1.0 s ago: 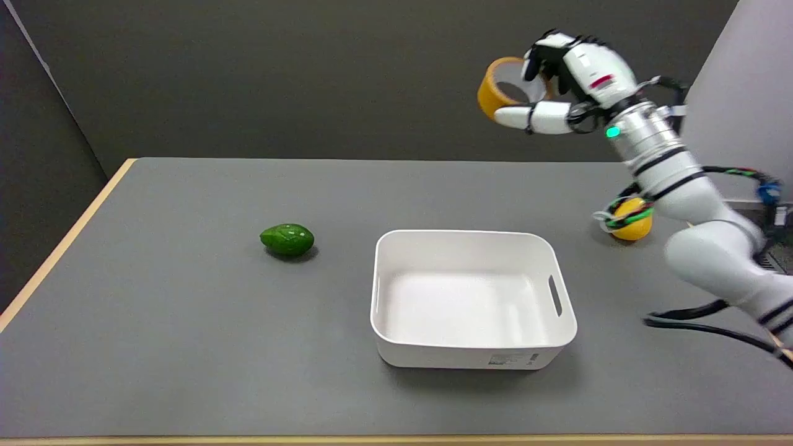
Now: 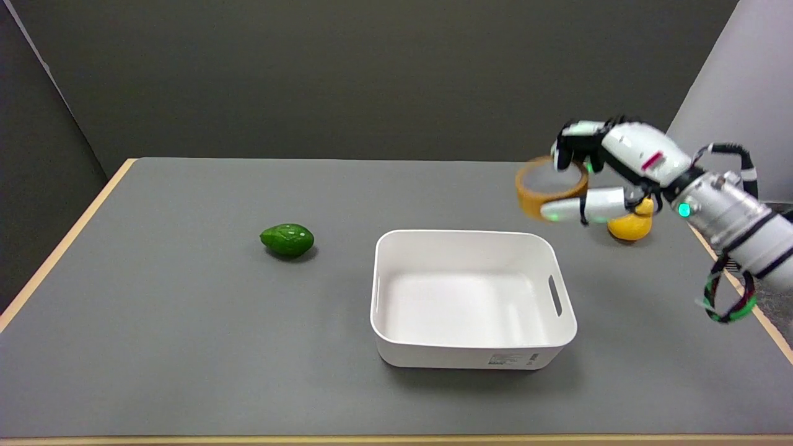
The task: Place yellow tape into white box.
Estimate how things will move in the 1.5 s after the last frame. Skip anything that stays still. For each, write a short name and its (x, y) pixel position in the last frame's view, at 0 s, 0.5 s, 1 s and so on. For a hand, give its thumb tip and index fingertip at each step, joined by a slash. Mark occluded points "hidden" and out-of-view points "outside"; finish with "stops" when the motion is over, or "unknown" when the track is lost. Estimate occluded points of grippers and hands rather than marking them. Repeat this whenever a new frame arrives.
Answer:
yellow tape roll: (551, 188) (561, 245) (535, 261) (483, 297)
white robot hand: (543, 211)/(559, 167) (551, 274)/(560, 223) (527, 292)/(535, 237) (482, 303)/(460, 247)

